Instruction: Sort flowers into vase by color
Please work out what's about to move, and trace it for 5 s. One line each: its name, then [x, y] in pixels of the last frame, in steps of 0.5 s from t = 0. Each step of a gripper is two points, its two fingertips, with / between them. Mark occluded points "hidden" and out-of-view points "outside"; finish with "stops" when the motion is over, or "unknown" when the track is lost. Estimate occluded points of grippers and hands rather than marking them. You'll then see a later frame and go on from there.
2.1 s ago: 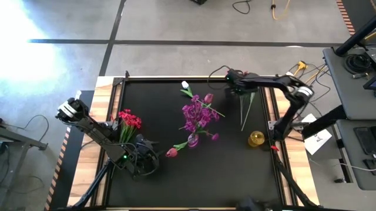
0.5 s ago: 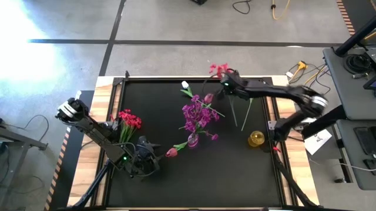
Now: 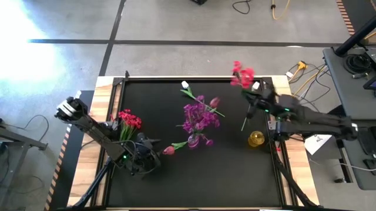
small red flower sprig: [245, 86] [262, 95] [258, 98] [254, 102] [254, 107] [256, 113] [249, 113] [246, 114] stops
left gripper: [164, 150]/[162, 140] [167, 139]/[162, 131] [167, 135]/[162, 127] [167, 132]/[162, 123] [165, 127]/[160, 118] [162, 121]/[156, 113] [161, 121]/[155, 113] [159, 124]/[153, 116] [155, 133]/[150, 124] [156, 136]/[151, 127] [159, 136]/[154, 127]
right gripper: [244, 96]/[246, 93] [261, 108]/[262, 105] [257, 111]/[259, 108] [254, 114]/[255, 111] [257, 117]/[258, 110] [265, 121]/[264, 106] [266, 108]/[263, 92] [261, 96]/[260, 83] [247, 88]/[255, 82] [242, 88]/[254, 86] [245, 93]/[255, 91]

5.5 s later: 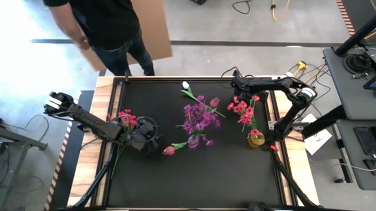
white tulip: [251, 104] [246, 86] [256, 78] [266, 100] [258, 111] [264, 113] [263, 112] [262, 116] stops
left gripper: [163, 135]/[157, 127] [163, 135]/[158, 127] [164, 134]/[159, 126] [166, 132]/[161, 125] [166, 131]/[162, 124] [167, 130]/[163, 122] [167, 129]/[163, 121] [162, 129]/[158, 121] [157, 129]/[153, 121] [151, 125]/[146, 118] [149, 123]/[144, 117]
right gripper: [248, 98]/[257, 97] [245, 86]/[248, 85] [254, 80]/[257, 78] [264, 96]/[266, 94] [257, 107]/[258, 104] [262, 110]/[263, 107] [261, 108]/[263, 105] [261, 114]/[262, 111] [262, 116]/[264, 112] [266, 102]/[267, 94] [242, 83]/[239, 71]

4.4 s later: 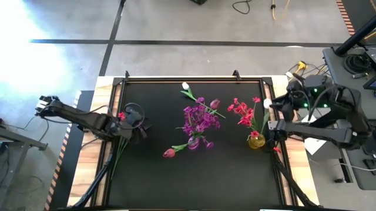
white tulip: [199, 100] [199, 100] [199, 100] [199, 100] [200, 99] [207, 96] [216, 95] [215, 95] [216, 83] [231, 77] [263, 107]
left gripper: [152, 125]/[147, 118] [149, 123]/[143, 117] [152, 127]/[149, 118] [156, 130]/[153, 121] [158, 131]/[156, 123] [158, 131]/[156, 123] [158, 131]/[156, 123] [158, 130]/[156, 122] [159, 129]/[157, 121] [160, 128]/[158, 120] [161, 126]/[158, 118]
right gripper: [269, 107]/[272, 100] [251, 83]/[248, 69] [206, 84]/[206, 78] [199, 95]/[203, 89] [199, 100]/[204, 96] [205, 98]/[207, 94] [209, 96]/[211, 91] [209, 95]/[211, 92] [211, 83]/[213, 81] [232, 78]/[234, 76] [264, 108]/[265, 105]

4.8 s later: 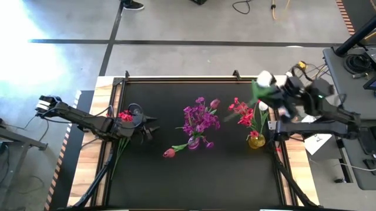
small red flower sprig: [246, 115] [246, 115] [246, 120] [247, 125] [247, 122] [247, 118] [246, 118] [248, 114] [257, 113] [258, 113] [260, 115]
white tulip: [254, 97] [276, 122] [276, 120] [276, 118] [273, 118] [269, 118] [266, 120] [264, 124] [257, 125] stops
left gripper: [160, 127]/[158, 119] [162, 125]/[159, 117] [162, 124]/[159, 116] [163, 122]/[159, 114] [163, 122]/[159, 114] [163, 122]/[159, 114] [163, 122]/[159, 114] [163, 122]/[159, 114] [160, 131]/[159, 122] [143, 142]/[141, 133] [140, 145]/[135, 137]
right gripper: [258, 97]/[259, 94] [274, 123]/[274, 120] [274, 122]/[274, 119] [274, 120]/[274, 117] [273, 120]/[273, 117] [271, 120]/[271, 117] [268, 124]/[268, 121] [264, 129]/[264, 125] [264, 128]/[265, 121] [263, 125]/[266, 114] [269, 124]/[271, 111]

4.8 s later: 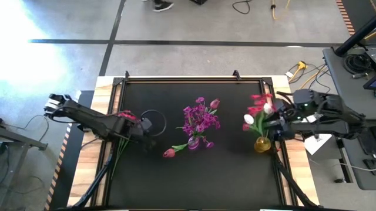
large red flower bunch: [124, 135] [124, 135] [124, 135] [124, 135] [124, 135] [132, 128] [147, 84] [177, 64] [233, 86] [238, 91] [242, 92]
left gripper: [141, 146]/[138, 137] [138, 143]/[131, 137] [134, 141]/[123, 138] [132, 138]/[120, 137] [128, 137]/[122, 136] [133, 131]/[130, 130] [150, 100]/[147, 98] [179, 80]/[177, 77] [231, 98]/[230, 95] [235, 102]/[234, 99] [239, 105]/[236, 98]
right gripper: [264, 124]/[269, 110] [277, 124]/[275, 113] [290, 125]/[282, 116] [292, 128]/[289, 112] [290, 129]/[292, 110] [290, 129]/[292, 110] [297, 126]/[287, 117] [278, 108]/[273, 96] [248, 108]/[250, 90] [243, 109]/[244, 93] [242, 106]/[242, 98]

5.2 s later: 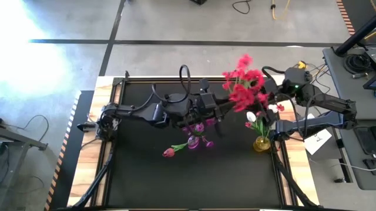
large red flower bunch: [244, 91] [288, 115] [285, 134] [285, 133] [280, 122] [267, 117] [264, 118] [263, 118] [278, 117] [275, 119] [275, 114]
left gripper: [240, 106]/[236, 97] [225, 110]/[226, 96] [225, 108]/[223, 97] [223, 110]/[219, 100] [222, 112]/[217, 103] [220, 115]/[213, 107] [216, 120]/[209, 111] [215, 120]/[207, 111] [215, 121]/[207, 112] [214, 124]/[207, 115] [213, 127]/[207, 117]
right gripper: [242, 104]/[242, 101] [277, 117]/[278, 114] [276, 127]/[276, 124] [276, 129]/[276, 126] [274, 128]/[274, 125] [267, 128]/[267, 125] [265, 130]/[265, 127] [264, 130]/[264, 127] [271, 129]/[271, 126] [270, 129]/[270, 126] [271, 126]/[271, 123]

